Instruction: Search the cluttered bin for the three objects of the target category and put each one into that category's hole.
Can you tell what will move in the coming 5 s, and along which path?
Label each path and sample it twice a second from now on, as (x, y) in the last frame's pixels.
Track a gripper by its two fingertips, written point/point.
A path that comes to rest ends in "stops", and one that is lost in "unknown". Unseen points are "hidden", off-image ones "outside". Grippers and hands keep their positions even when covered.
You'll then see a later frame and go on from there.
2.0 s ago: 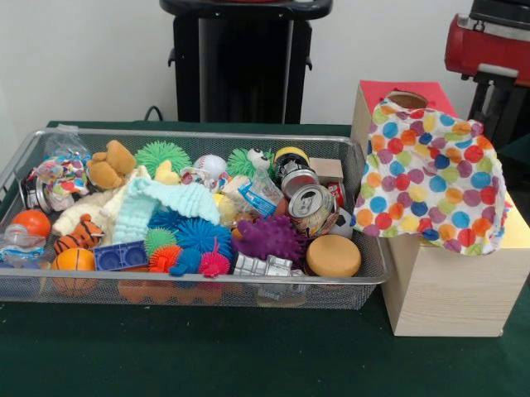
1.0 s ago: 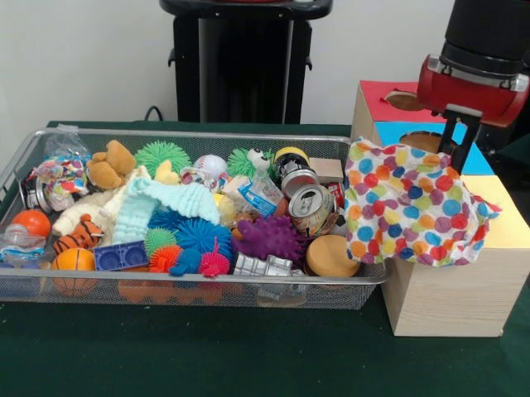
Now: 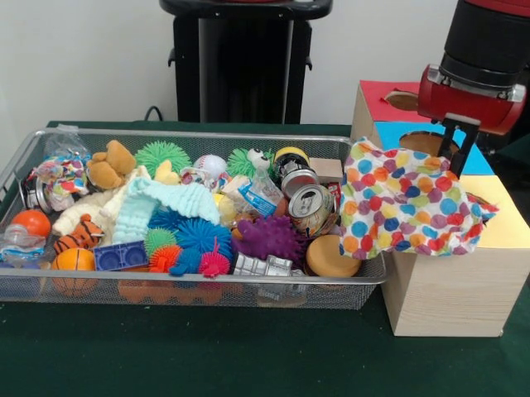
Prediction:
polka-dot tissue paper: (411, 201) (413, 195) (413, 194) (413, 194) (430, 185) (452, 187) (455, 189) (454, 190) (454, 191) (452, 190) (448, 187)
gripper: (439, 176)/(439, 176) (453, 179)/(453, 179) (453, 190)/(453, 190) (457, 195)/(457, 195) (456, 212)/(456, 212) (452, 237)/(452, 237) (454, 241)/(454, 241) (456, 242)/(449, 241) (462, 245)/(439, 240) (462, 245)/(439, 239) (456, 240)/(456, 240)

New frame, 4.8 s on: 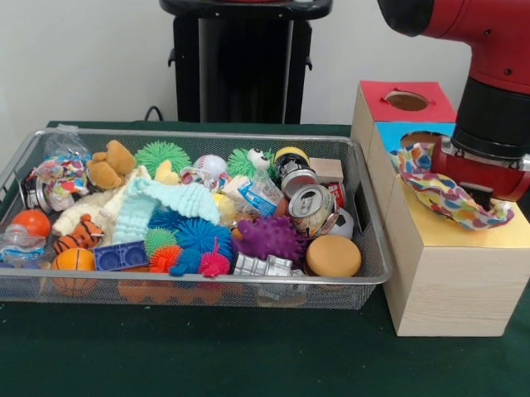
polka-dot tissue paper: (449, 189) (447, 185) (449, 179) (454, 163) (412, 245) (415, 365) (418, 392) stops
gripper: (454, 241)/(454, 241) (459, 238)/(459, 238) (472, 217)/(472, 217) (492, 192)/(492, 192) (521, 191)/(488, 185) outside/(494, 182) outside/(497, 180) (500, 182)/(458, 174) (468, 188)/(422, 178) (464, 210)/(419, 200) (464, 233)/(422, 223)

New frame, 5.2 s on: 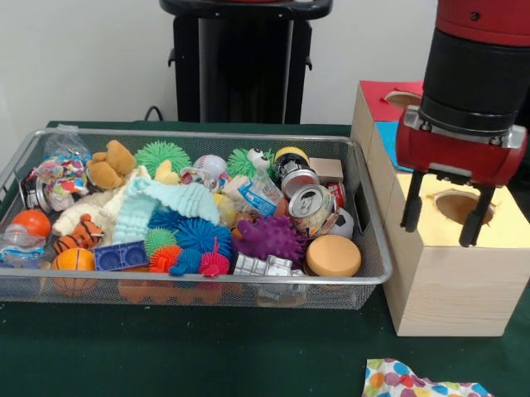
gripper: (451, 241)/(409, 231) (416, 256)/(374, 245) (406, 272)/(364, 262) (416, 289)/(372, 278) (430, 346)/(384, 335) (444, 383)/(398, 372) (444, 390)/(398, 379) (439, 392)/(393, 382) (426, 395)/(383, 385) (423, 395)/(380, 386) outside/(379, 393)

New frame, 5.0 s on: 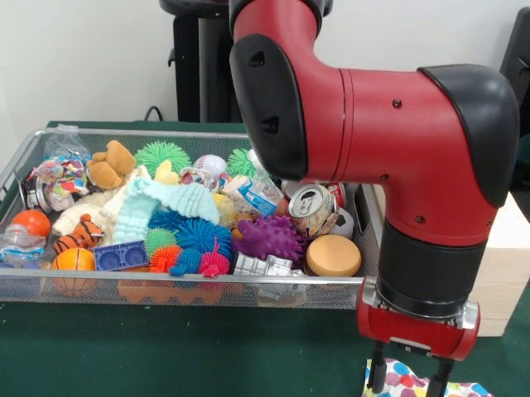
gripper: outside/(379, 393) outside/(376, 395) outside outside outside outside (421, 384)/(421, 384) (451, 386)/(409, 376) (452, 387)/(405, 376) (448, 388)/(402, 377) (431, 393)/(388, 383)

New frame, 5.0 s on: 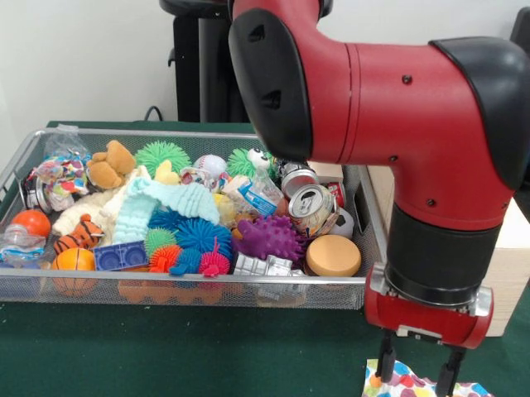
gripper: (431, 393)/(388, 383) (423, 395)/(381, 384) (424, 395)/(382, 386) outside/(382, 389) outside/(380, 389) outside/(380, 389) outside/(379, 391) outside/(380, 392) (398, 395)/(398, 395) (399, 395)/(399, 395) (423, 359)/(423, 359)

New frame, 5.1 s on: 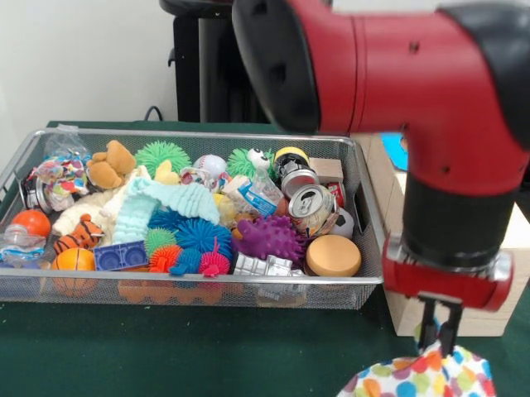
polka-dot tissue paper: (426, 390) (452, 382) (464, 353) (482, 289) (490, 236) (474, 218) (459, 234) (455, 243) (455, 240) (459, 213) (457, 207)
gripper: (430, 354)/(430, 354) (458, 332)/(458, 332) (478, 297)/(478, 297) (499, 220)/(499, 220) (513, 162)/(513, 162) (490, 149)/(490, 149) (468, 171)/(468, 171) (457, 184)/(457, 184) (459, 185)/(459, 185) (459, 159)/(459, 159) (452, 147)/(452, 147)

